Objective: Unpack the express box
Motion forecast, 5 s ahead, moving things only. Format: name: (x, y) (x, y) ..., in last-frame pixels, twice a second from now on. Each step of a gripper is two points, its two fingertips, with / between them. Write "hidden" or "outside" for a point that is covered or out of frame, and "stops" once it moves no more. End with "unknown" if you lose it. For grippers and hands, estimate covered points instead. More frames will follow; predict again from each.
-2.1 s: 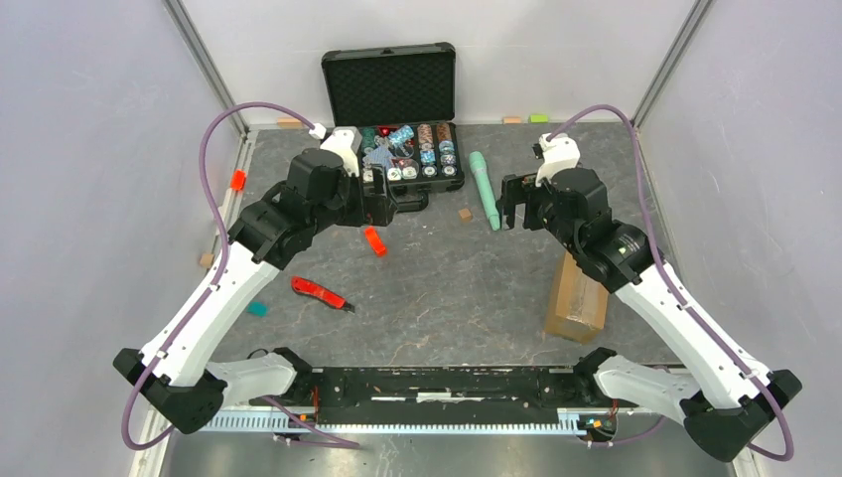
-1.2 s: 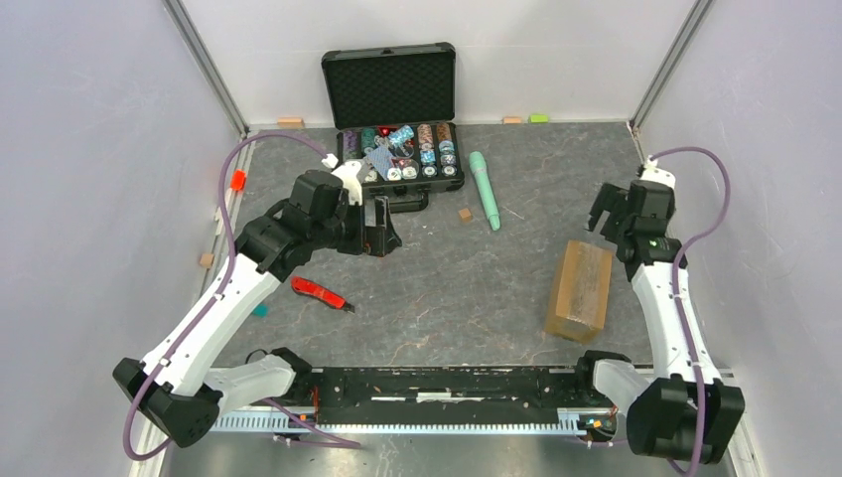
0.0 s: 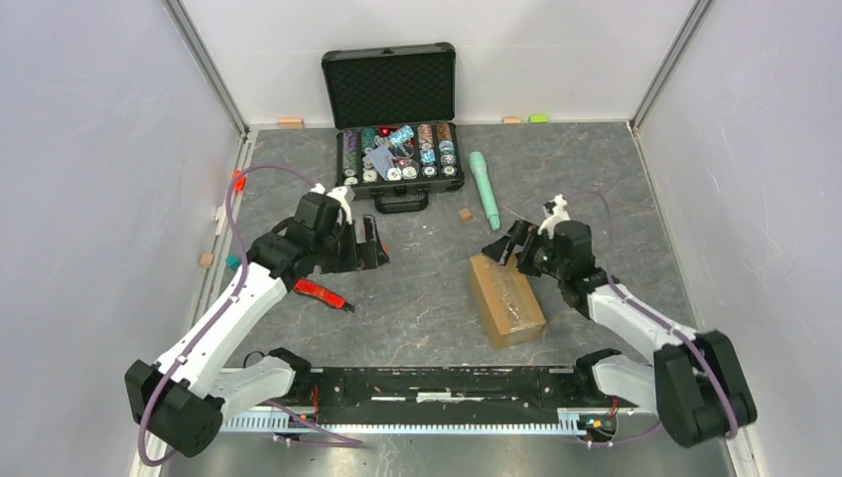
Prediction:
red utility knife: (322, 294) (331, 291) (339, 289) (360, 282) (400, 267) (422, 260) (429, 250) (434, 249) (434, 250) (433, 238) (434, 216)
robot's left gripper: (353, 263)/(386, 259) (298, 292)/(324, 267) (308, 301)/(321, 284) (355, 265)/(363, 261) (412, 252)/(419, 254) (426, 246)/(433, 251) (416, 232)/(439, 253) (423, 247)/(436, 278) (440, 261)/(442, 278) (443, 258)/(444, 261) (429, 225)/(433, 227)
robot's right gripper: (483, 250)/(507, 257) (464, 226)/(491, 226) (470, 231)/(501, 222) (456, 234)/(484, 222) (425, 218)/(448, 203) (422, 224)/(433, 220) (428, 216)/(431, 214) (429, 235)/(429, 229) (430, 232)/(428, 225) (424, 222)/(424, 215) (424, 190)/(450, 180)

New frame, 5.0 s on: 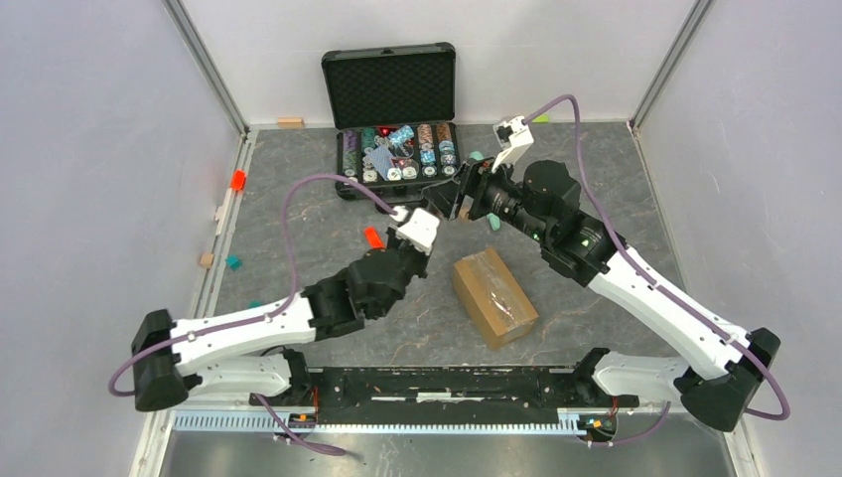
red utility knife: (434, 213) (430, 199) (430, 199) (432, 204) (430, 206) (440, 208) (458, 218) (457, 235) (458, 233) (463, 218) (466, 207)
robot's left gripper: (429, 224)/(433, 227) (418, 211)/(423, 213) (418, 205)/(423, 207) (414, 196)/(418, 197) (413, 194)/(416, 196) (397, 175)/(434, 205) (430, 212)/(443, 247) (446, 235)/(445, 267) (457, 246)/(457, 248) stops
robot's right gripper: (426, 188)/(452, 179) (428, 179)/(451, 178) (419, 195)/(439, 194) (416, 199)/(435, 197) (420, 190)/(428, 188) (452, 167)/(457, 165) (459, 198)/(462, 193) (456, 218)/(457, 211) (447, 217)/(448, 211) (439, 216)/(444, 200) (442, 217)/(448, 202)

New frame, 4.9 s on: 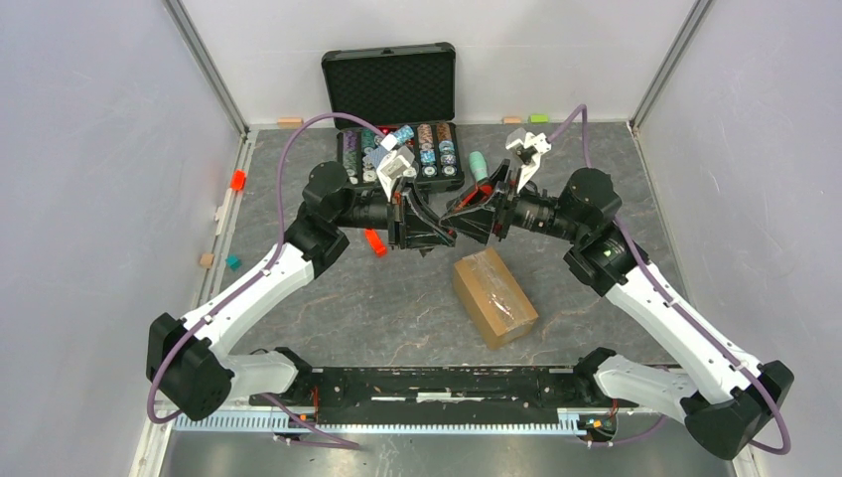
taped cardboard box: (495, 296) (495, 296) (495, 296) (495, 296) (495, 296) (481, 284) (460, 277) (449, 274) (447, 275) (435, 288) (430, 302)
red utility knife: (467, 204) (462, 221) (491, 235) (532, 294) (536, 336) (522, 329) (504, 320) (493, 320) (492, 316) (489, 319) (501, 310)
robot's left gripper: (456, 238)/(456, 240) (455, 244)/(455, 246) (431, 216)/(449, 229) (452, 224)/(476, 236) (456, 228)/(480, 240) (449, 247)/(471, 256) (422, 254)/(442, 257) (394, 228)/(424, 227) (420, 215)/(450, 219) (410, 245)/(435, 249) (384, 241)/(418, 243)
robot's right gripper: (441, 218)/(447, 203) (442, 211)/(445, 205) (483, 212)/(489, 208) (529, 287)/(535, 285) (530, 318)/(536, 317) (515, 311)/(522, 310) (493, 302)/(499, 300) (483, 302)/(488, 299) (482, 298)/(488, 295) (477, 304)/(482, 301) (490, 294)/(496, 290)

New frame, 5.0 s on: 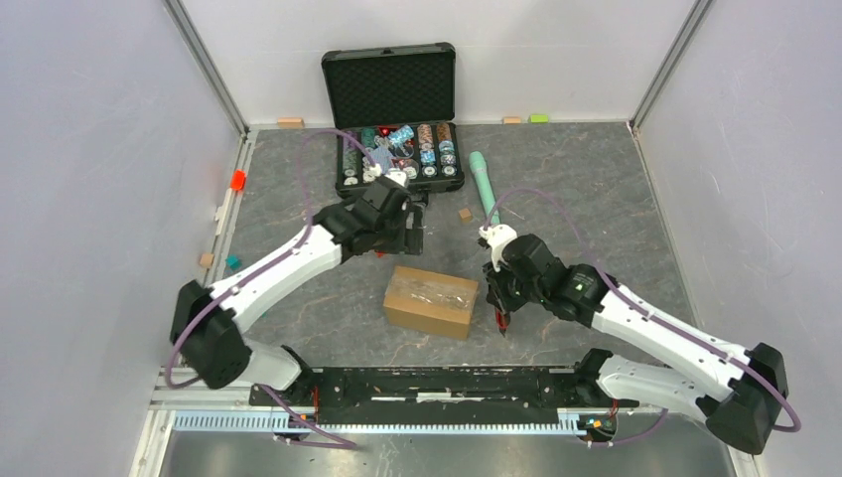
red utility knife: (501, 312) (491, 258) (474, 264) (469, 268) (455, 260) (427, 262) (414, 266) (410, 267) stops
robot's left gripper: (387, 243)/(421, 246) (364, 283)/(392, 285) (377, 295)/(398, 297) (385, 289)/(403, 290) (384, 280)/(402, 281) (382, 284)/(401, 283) stops
robot's right gripper: (489, 297)/(494, 293) (481, 239)/(487, 235) (464, 242)/(470, 238) (462, 265)/(467, 259) (441, 232)/(447, 226) (417, 240)/(421, 235) (407, 251)/(412, 245) (402, 254)/(406, 248) stops

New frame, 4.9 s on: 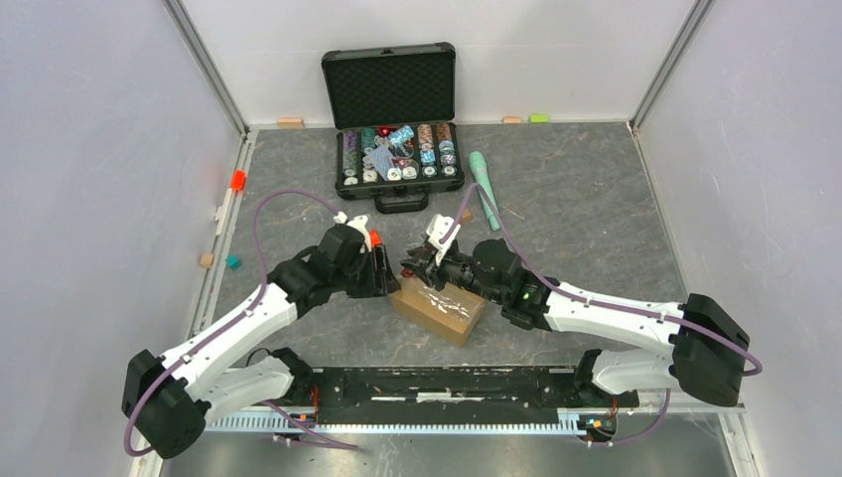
taped cardboard box: (438, 302) (438, 302) (438, 302) (444, 307) (449, 311) (452, 312) stops
red utility knife: (409, 271) (410, 271) (413, 271) (419, 275) (424, 277) (426, 278) (426, 278) (429, 277) (433, 277) (436, 278) (442, 280)
robot's left gripper: (381, 287)/(399, 285) (382, 279)/(401, 277) (382, 278)/(397, 273) (371, 288)/(386, 282) (386, 282)/(410, 278) (406, 290)/(422, 288) (408, 288)/(421, 285) (408, 287)/(420, 283) (408, 285)/(421, 281) (407, 283)/(419, 279) (388, 277)/(404, 271)
robot's right gripper: (402, 260)/(406, 254) (403, 262)/(407, 255) (408, 263)/(412, 257) (416, 266)/(420, 259) (417, 266)/(421, 260) (419, 267)/(423, 261) (419, 266)/(424, 260) (422, 266)/(427, 260) (428, 267)/(432, 261) (435, 269)/(440, 263) (441, 272)/(445, 266)

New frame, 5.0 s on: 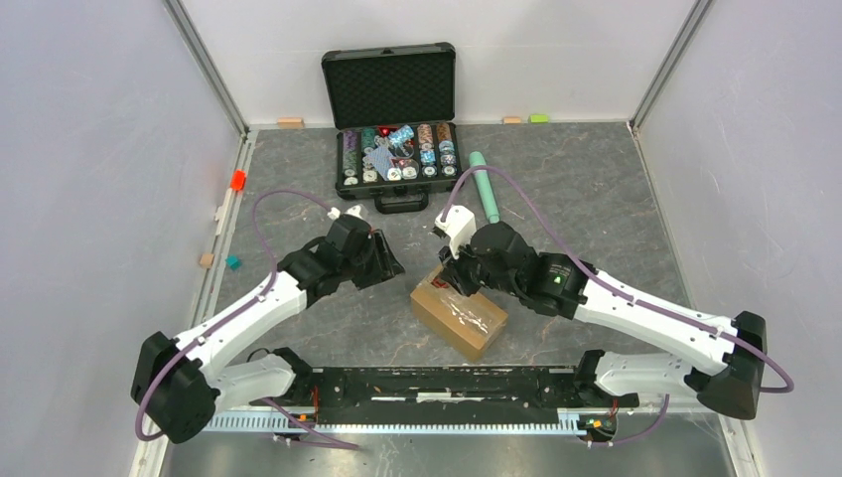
taped cardboard box: (459, 314) (460, 315) (462, 317) (467, 318) (468, 319) (467, 318) (444, 309) (441, 306) stops
red utility knife: (442, 281) (444, 283) (446, 284) (449, 285) (450, 285) (450, 286) (434, 277) (430, 275) stops
robot's left gripper: (387, 276)/(403, 270) (428, 253)/(441, 244) (440, 276)/(448, 263) (442, 275)/(451, 263) (443, 276)/(452, 264) (443, 274)/(453, 263) (405, 244)/(421, 235) (416, 257)/(430, 245) (406, 270)/(419, 255) (415, 241)/(428, 226) (421, 258)/(432, 241)
robot's right gripper: (441, 272)/(446, 267) (444, 275)/(449, 269) (446, 277)/(451, 271) (449, 276)/(454, 271) (451, 277)/(456, 272) (453, 282)/(457, 277) (436, 268)/(441, 264) (432, 264)/(438, 260) stops

